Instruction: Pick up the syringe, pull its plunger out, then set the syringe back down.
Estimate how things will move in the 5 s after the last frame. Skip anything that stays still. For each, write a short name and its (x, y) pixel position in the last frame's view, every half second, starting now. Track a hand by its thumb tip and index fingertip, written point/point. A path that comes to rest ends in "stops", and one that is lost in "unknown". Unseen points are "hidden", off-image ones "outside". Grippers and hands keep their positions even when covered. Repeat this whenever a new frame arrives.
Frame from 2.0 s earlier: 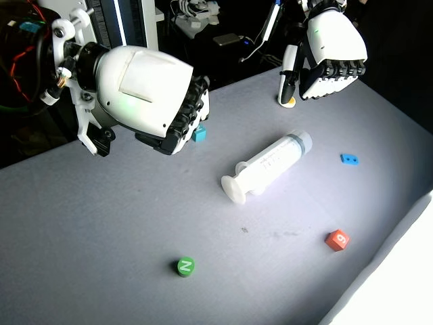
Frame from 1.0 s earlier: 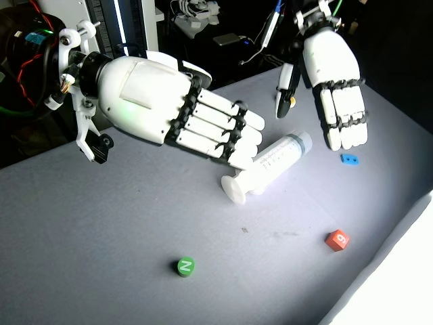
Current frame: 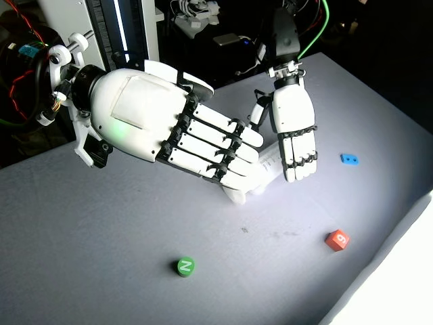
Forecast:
large clear plastic syringe: (267, 167) (267, 167) (268, 165) (269, 162) (273, 151) (280, 142) (286, 132) (288, 130) (289, 127) stops
left robot hand: (212, 94)/(261, 142) (210, 98)/(260, 145) (209, 101)/(259, 146) (210, 100)/(260, 145) (210, 100)/(261, 143) (211, 101)/(263, 141) (211, 102)/(264, 138) (225, 113)/(273, 143) (239, 124)/(283, 148) (252, 135)/(292, 152) (255, 136)/(288, 152)
right robot hand: (250, 135)/(290, 181) (256, 142)/(287, 187) (259, 144)/(281, 186) (257, 141)/(275, 174) (257, 134)/(278, 166) (264, 126)/(289, 157) (271, 118)/(300, 148) (272, 117)/(301, 148) stops

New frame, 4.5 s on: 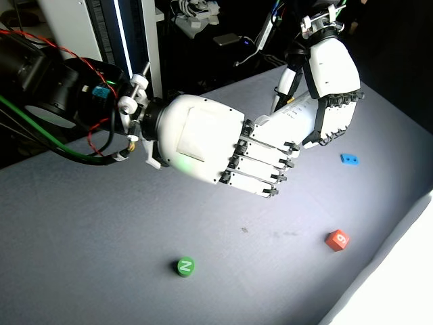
large clear plastic syringe: (290, 125) (290, 124) (289, 124) (286, 124) (273, 125) (261, 129) (255, 132) (253, 133) (254, 133) (254, 133) (270, 147)
left robot hand: (252, 135)/(292, 152) (255, 136)/(288, 152) (257, 138)/(284, 151) (252, 138)/(275, 152) (227, 139)/(251, 158) (203, 144)/(231, 165) (194, 147)/(222, 171) (190, 149)/(218, 174) (190, 149)/(218, 174) (190, 149)/(218, 174) (208, 129)/(270, 210)
right robot hand: (274, 116)/(304, 146) (272, 116)/(303, 146) (271, 115)/(301, 146) (268, 113)/(298, 146) (261, 110)/(290, 146) (260, 108)/(289, 146) (262, 110)/(292, 146) (265, 110)/(294, 146) (266, 110)/(295, 146) (266, 110)/(295, 146) (278, 115)/(311, 144)

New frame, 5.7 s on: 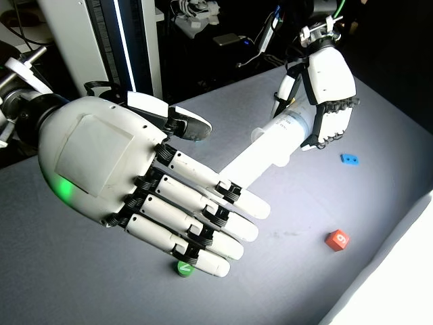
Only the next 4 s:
large clear plastic syringe: (267, 151) (264, 154) (262, 156) (260, 158) (259, 160) stops
left robot hand: (208, 131)/(268, 213) (209, 129)/(267, 211) (210, 128)/(266, 209) (212, 125)/(267, 207) (212, 125)/(268, 205) (210, 126)/(267, 202) (210, 125)/(268, 197) (207, 122)/(235, 183) (206, 132)/(201, 164)
right robot hand: (273, 121)/(302, 148) (269, 126)/(296, 150) (265, 131)/(290, 152) (261, 133)/(285, 154) (259, 136)/(290, 160) (262, 137)/(302, 167) (270, 132)/(321, 164) (270, 113)/(317, 132) (282, 105)/(308, 104)

